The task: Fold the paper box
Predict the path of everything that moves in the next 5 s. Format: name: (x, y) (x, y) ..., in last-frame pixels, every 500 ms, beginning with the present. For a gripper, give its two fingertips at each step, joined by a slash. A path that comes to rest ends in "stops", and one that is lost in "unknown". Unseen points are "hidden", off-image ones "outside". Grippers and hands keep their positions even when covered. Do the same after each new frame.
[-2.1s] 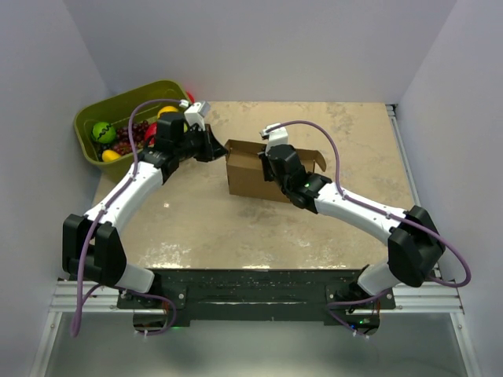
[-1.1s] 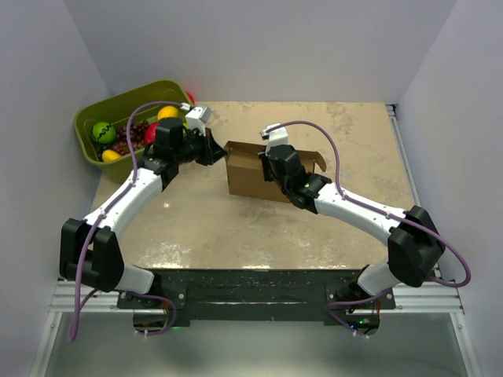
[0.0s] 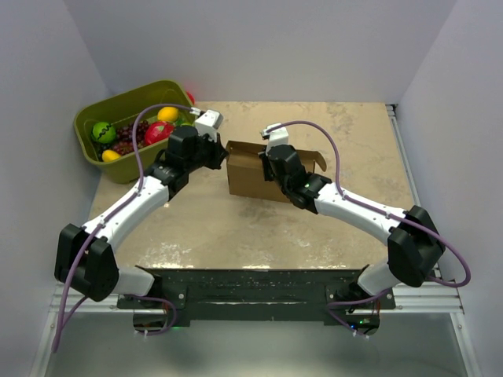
robot's right gripper: (266, 161)/(267, 161) (264, 165)/(276, 161) (294, 168)/(316, 163) (315, 163)/(334, 161) (323, 162)/(328, 161) (318, 162)/(318, 162) (315, 161)/(316, 161) (315, 164)/(316, 164) (314, 166)/(318, 166) (313, 162)/(324, 163) (318, 160)/(318, 160)

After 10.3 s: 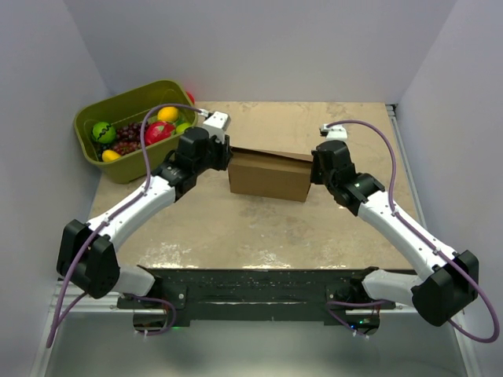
robot's left gripper: (227, 151)/(232, 153) (230, 152)/(230, 152) (229, 157)/(229, 157) (228, 155)/(228, 155) (228, 156)/(228, 156) (217, 157)/(232, 161) (212, 168)/(232, 175) (217, 171)/(236, 178) (217, 148)/(237, 155) (224, 143)/(237, 146) (230, 148)/(236, 149)
robot's right gripper: (314, 169)/(315, 169) (314, 169)/(314, 169) (314, 169)/(314, 169) (307, 175)/(322, 175) (304, 160)/(328, 160) (300, 156)/(325, 156) (299, 154)/(323, 155) (299, 157)/(323, 157) (301, 155)/(326, 156) (303, 156)/(325, 157) (304, 159)/(320, 160)

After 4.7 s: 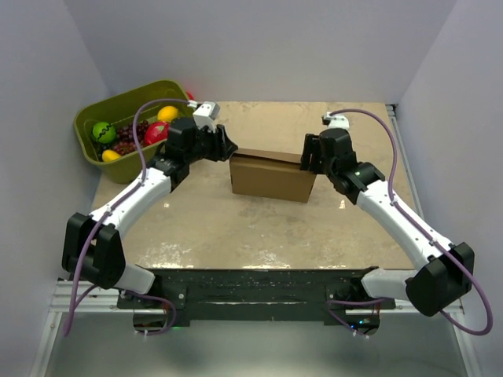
robot's left gripper: (228, 144)/(237, 146) (230, 150)/(236, 151) (228, 150)/(234, 152) (226, 150)/(233, 151) (223, 149)/(232, 151) (223, 152)/(232, 155) (223, 153)/(232, 155) (223, 153)/(232, 155) (224, 153)/(233, 155) (223, 152)/(236, 155) (220, 157)/(233, 159)
robot's right gripper: (303, 158)/(323, 160) (305, 159)/(319, 160) (306, 160)/(325, 160) (316, 162)/(331, 163) (316, 166)/(329, 166) (315, 166)/(329, 167) (314, 170)/(328, 170) (312, 171)/(325, 172) (311, 176)/(321, 177) stops

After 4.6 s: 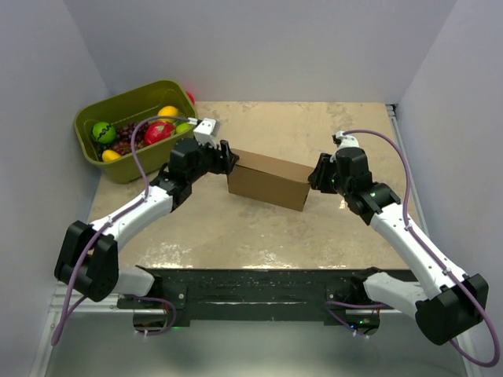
brown cardboard box: (269, 178) (269, 178) (269, 178) (269, 178) (269, 178) (269, 178) (267, 177) (265, 179) (259, 200) (252, 222) (252, 222)
robot's left gripper: (224, 152)/(238, 156) (218, 158)/(230, 160) (218, 157)/(230, 159) (219, 155)/(230, 156) (223, 155)/(229, 155) (226, 157)/(228, 157) (224, 157)/(226, 157) (220, 161)/(224, 161) (206, 179)/(221, 180) (188, 176)/(213, 180) (141, 157)/(169, 154)
robot's right gripper: (311, 179)/(319, 179) (311, 179)/(319, 179) (311, 178)/(319, 179) (311, 178)/(319, 179) (311, 178)/(319, 179) (311, 179)/(318, 179) (309, 178)/(317, 179) (307, 180)/(314, 180) (297, 202)/(315, 199) (292, 198)/(313, 191) (324, 167)/(347, 170)

